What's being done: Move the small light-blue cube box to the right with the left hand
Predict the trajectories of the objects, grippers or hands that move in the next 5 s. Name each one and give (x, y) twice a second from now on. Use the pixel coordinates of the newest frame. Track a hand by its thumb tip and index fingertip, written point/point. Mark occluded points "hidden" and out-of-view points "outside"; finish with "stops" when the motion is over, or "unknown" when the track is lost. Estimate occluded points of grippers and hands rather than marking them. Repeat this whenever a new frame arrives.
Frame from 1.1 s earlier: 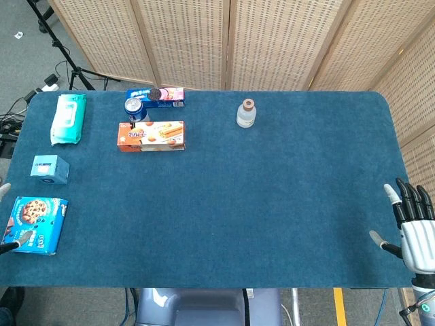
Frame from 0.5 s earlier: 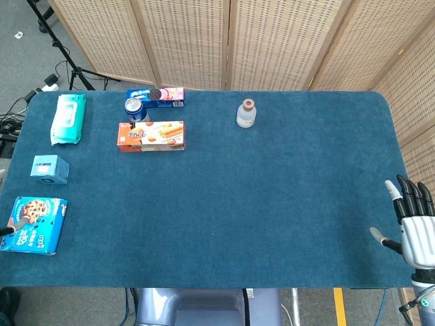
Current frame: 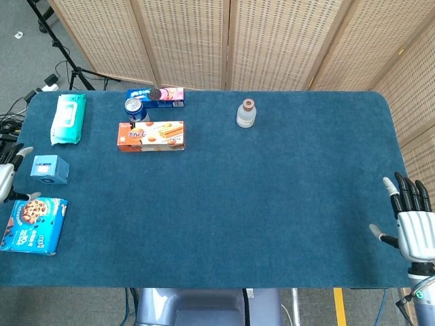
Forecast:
small light-blue cube box: (50, 169) (50, 169) (52, 169) (69, 169) (111, 189) (111, 206) (110, 212) (109, 211) (108, 212) (105, 214) (107, 219)
left robot hand: (39, 194)/(31, 149) (54, 182)/(51, 141) (62, 181)/(60, 154) (75, 181)/(75, 153) (115, 203)/(120, 174) (119, 219)/(123, 185) (115, 229)/(119, 184) (108, 230)/(112, 189) (107, 225)/(111, 195) (104, 224)/(107, 198) (102, 223)/(109, 197)
right robot hand: (372, 226)/(385, 179) (374, 222)/(389, 175) (378, 220)/(395, 174) (378, 221)/(396, 174) (380, 222)/(398, 175) (381, 222)/(400, 175) (382, 223)/(402, 175) (382, 223)/(403, 176) stops

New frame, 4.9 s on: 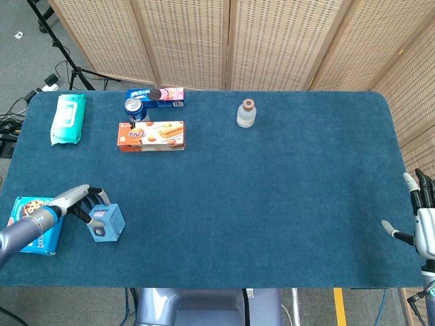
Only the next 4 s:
small light-blue cube box: (106, 222) (112, 205) (112, 205) (112, 205) (111, 201) (105, 219) (104, 221) (103, 207) (105, 208)
left robot hand: (103, 225)/(109, 204) (102, 215)/(110, 170) (95, 224)/(105, 179) (107, 219)/(111, 176) (105, 215)/(110, 183) (97, 228)/(108, 200) (97, 227)/(108, 198) (94, 210)/(100, 166) (75, 203)/(73, 154)

